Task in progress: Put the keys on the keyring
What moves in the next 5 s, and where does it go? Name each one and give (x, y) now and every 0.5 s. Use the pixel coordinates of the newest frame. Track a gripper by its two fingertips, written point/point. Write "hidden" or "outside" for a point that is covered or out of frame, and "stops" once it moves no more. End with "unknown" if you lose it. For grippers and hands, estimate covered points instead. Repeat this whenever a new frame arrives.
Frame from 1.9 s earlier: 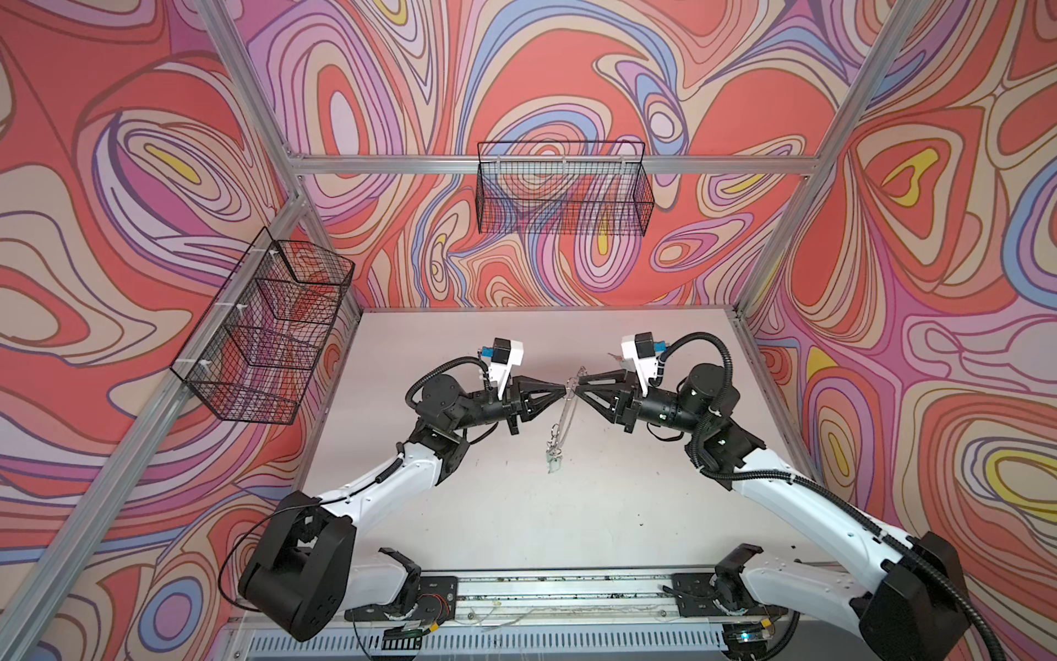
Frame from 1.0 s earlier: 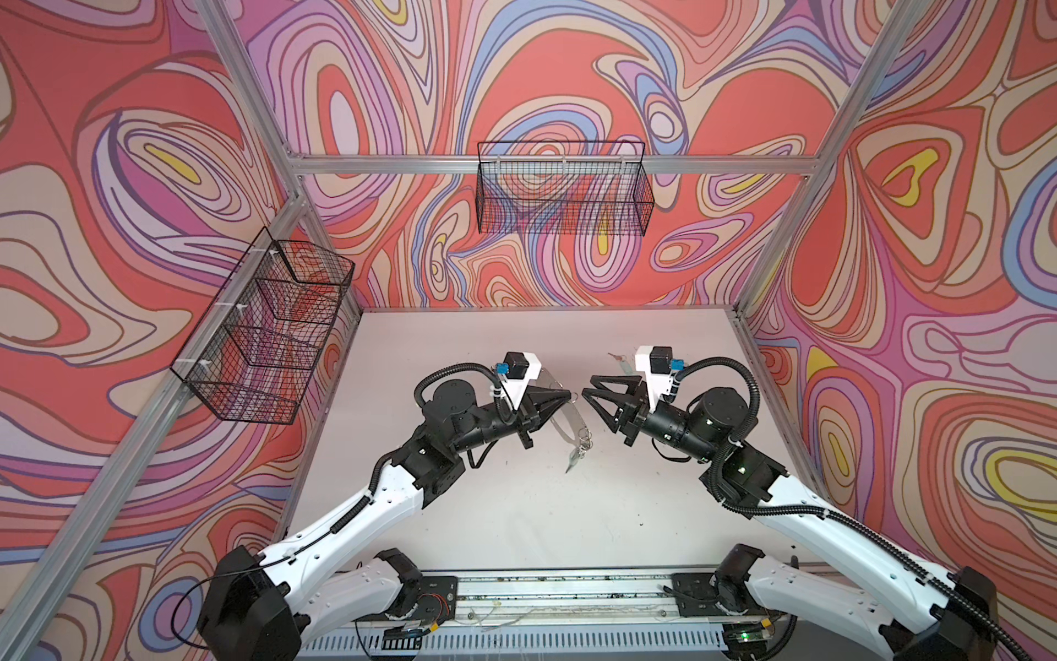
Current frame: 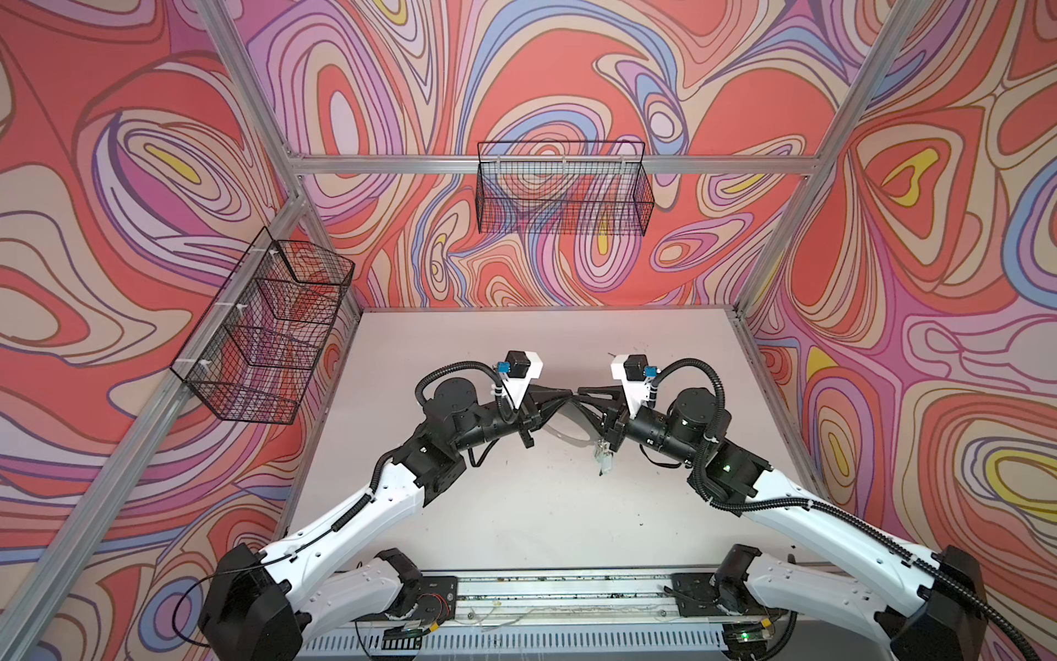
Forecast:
key with mint tag: (604, 461) (600, 453) (557, 449) (519, 449) (527, 448) (553, 443) (560, 444) (566, 445) (575, 445) (594, 436) (593, 440)
robot's left gripper: (571, 394)/(572, 395) (573, 393)/(573, 394) (572, 392)/(572, 392) (547, 372)/(558, 386) (546, 364)/(552, 373) (554, 362)/(555, 370) (560, 371)/(561, 378) stops
robot's right gripper: (572, 398)/(577, 392) (574, 393)/(578, 389) (575, 393)/(576, 393) (575, 395)/(575, 394) (575, 384)/(575, 383) (569, 376)/(569, 375) stops

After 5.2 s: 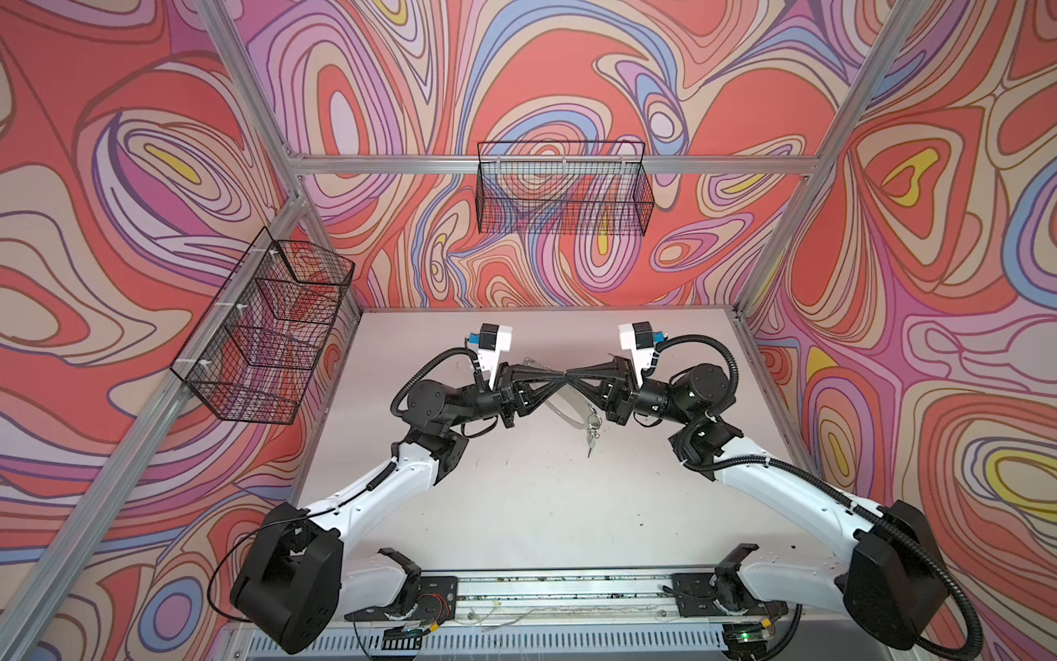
key with mint tag: (591, 443) (586, 446) (571, 455) (565, 461) (575, 460) (580, 458) (585, 456) (586, 461) (583, 469) (570, 464) (570, 463)
robot's right gripper: (567, 374)/(567, 374) (567, 375)/(567, 375) (586, 379)/(588, 367) (578, 381)/(581, 371) (575, 384)/(578, 374) (573, 386)/(575, 379) (568, 387)/(569, 382) (568, 386)/(568, 386) (568, 384)/(568, 384) (568, 384)/(568, 384) (574, 388)/(576, 380)

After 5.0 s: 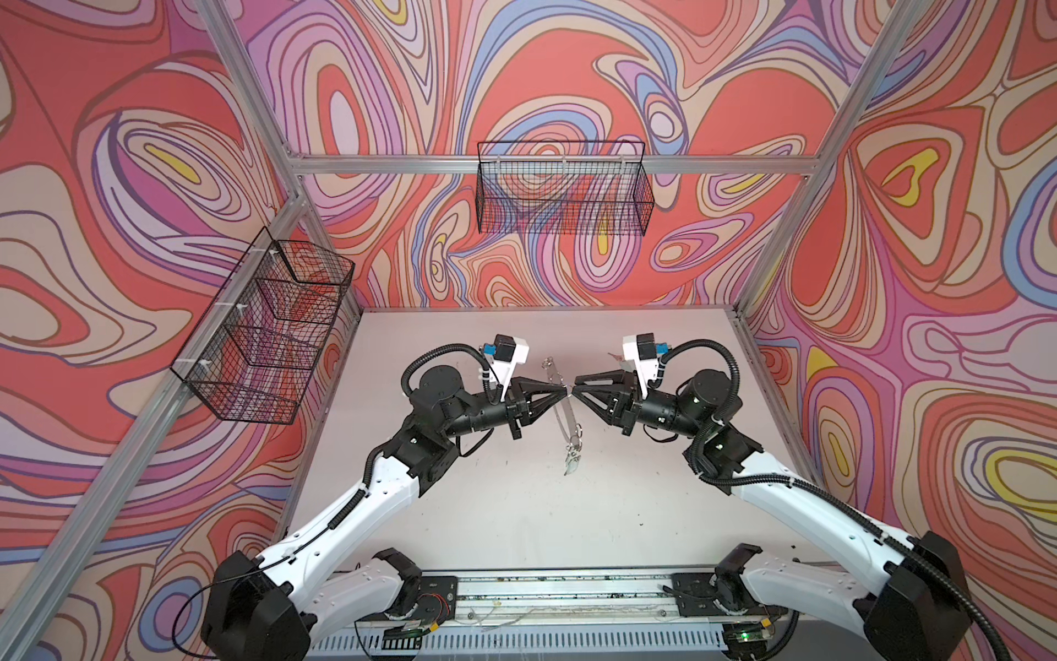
large metal keyring: (561, 403) (557, 408) (557, 415) (553, 415) (551, 421) (550, 423) (550, 423) (549, 423) (548, 423) (544, 423) (538, 426)
key with mint tag: (623, 360) (623, 360) (623, 360) (623, 360) (623, 360) (623, 361) (622, 364) (624, 369) (630, 388) (627, 452) (611, 476)
robot's left gripper: (565, 391)/(565, 391) (559, 393)/(560, 394) (557, 395)/(558, 395) (550, 394)/(551, 395) (547, 402)/(548, 403) (549, 403)/(549, 404) (549, 403)/(549, 404) (549, 403)/(549, 404) (544, 404)/(545, 404) stops
robot's right gripper: (574, 388)/(576, 380) (595, 382)/(602, 373) (592, 383)/(605, 372) (592, 376)/(624, 371) (617, 358)/(629, 360) (624, 354)/(630, 356) (619, 355)/(620, 355) (626, 366)/(626, 366) (633, 372)/(633, 372) (628, 443)/(629, 443) (611, 469)/(611, 469)

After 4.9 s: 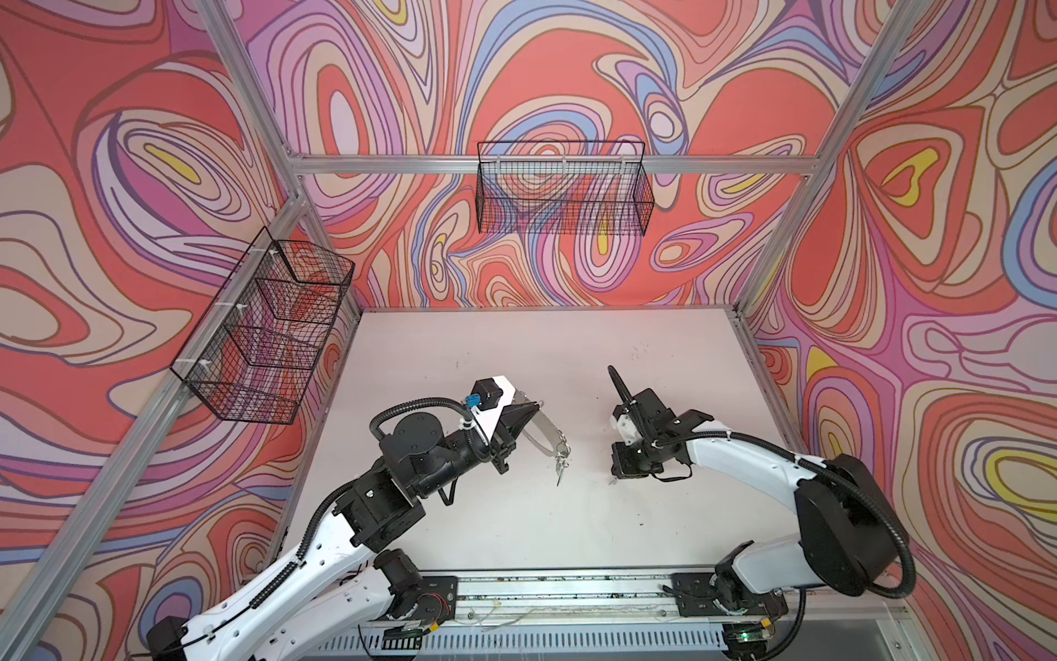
robot's right gripper: (613, 472)/(614, 472) (599, 450)/(599, 450) (595, 451)/(595, 451) (584, 416)/(599, 415) (602, 443)/(611, 444) (597, 450)/(606, 452) stops

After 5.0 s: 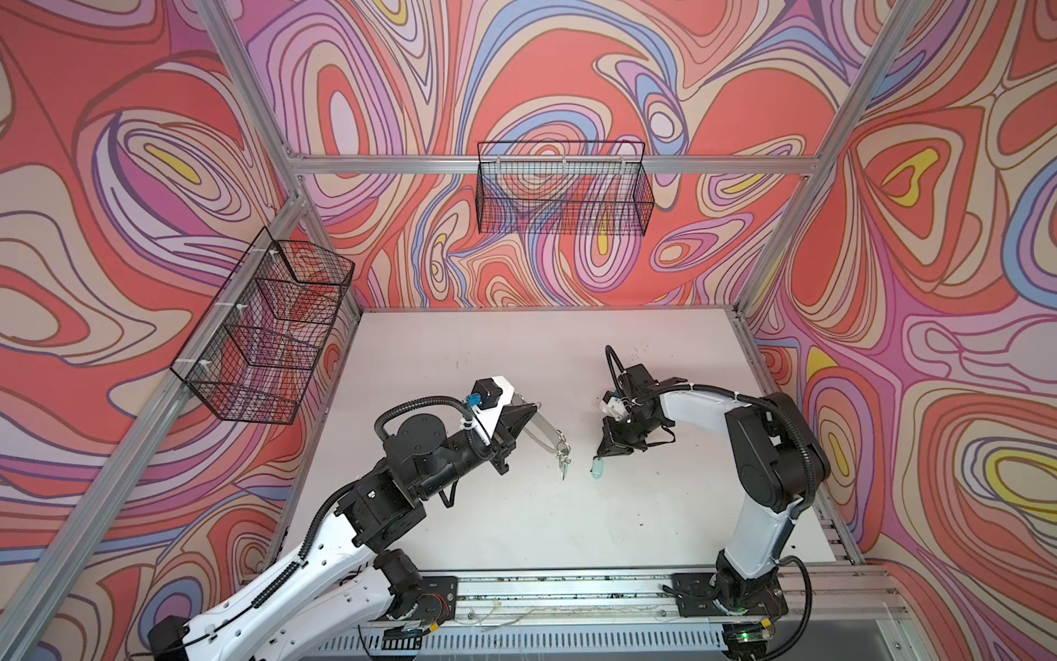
key with mint tag: (563, 468) (563, 468) (570, 471) (574, 484) (564, 491) (559, 488) (561, 485) (564, 486) (566, 487) (557, 492) (554, 490)
key with mint tag: (596, 466) (603, 430) (610, 392) (608, 377) (592, 390) (573, 414) (564, 423) (559, 427) stops
robot's left gripper: (535, 407)/(535, 408) (535, 407)/(535, 407) (547, 412)/(547, 413) (561, 425)/(561, 426) (555, 423)/(556, 424) stops
robot's right gripper: (599, 454)/(599, 454) (603, 422)/(603, 422) (614, 382)/(614, 382) (614, 363)/(614, 363) (582, 387)/(582, 386) (580, 410)/(580, 410) (562, 426)/(562, 426) stops

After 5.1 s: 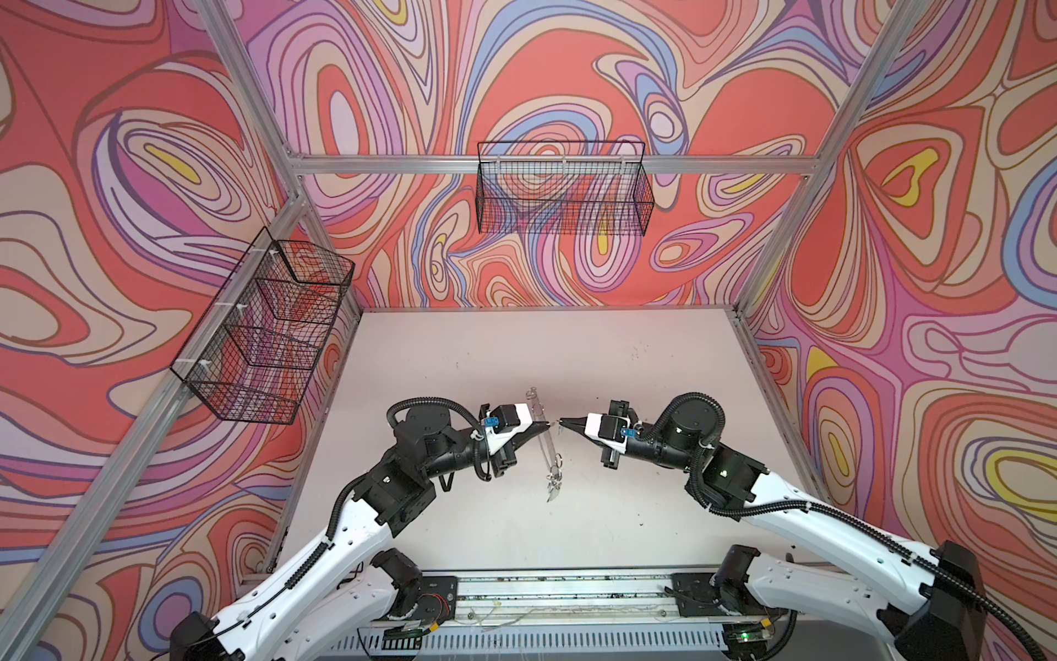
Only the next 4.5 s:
large metal keyring: (545, 435) (547, 436) (550, 435) (551, 429) (554, 415) (558, 403) (551, 394) stops
key with mint tag: (553, 489) (561, 488) (564, 487) (564, 483) (565, 469) (566, 457) (549, 451) stops
key with mint tag: (557, 428) (557, 431) (557, 432) (558, 427) (563, 413) (564, 398) (560, 386) stops
robot's left gripper: (547, 425)/(548, 426) (547, 425)/(548, 426) (549, 423)/(549, 424) (553, 415)/(553, 416) (553, 400)/(553, 401) (558, 389)/(558, 389) (549, 373)/(549, 373) stops
robot's right gripper: (560, 423)/(560, 422) (559, 427)/(559, 427) (558, 429)/(558, 429) (562, 432)/(564, 425) (576, 415)/(586, 399) (575, 398)/(584, 386) (571, 384)/(577, 371) (563, 381)/(567, 373) stops

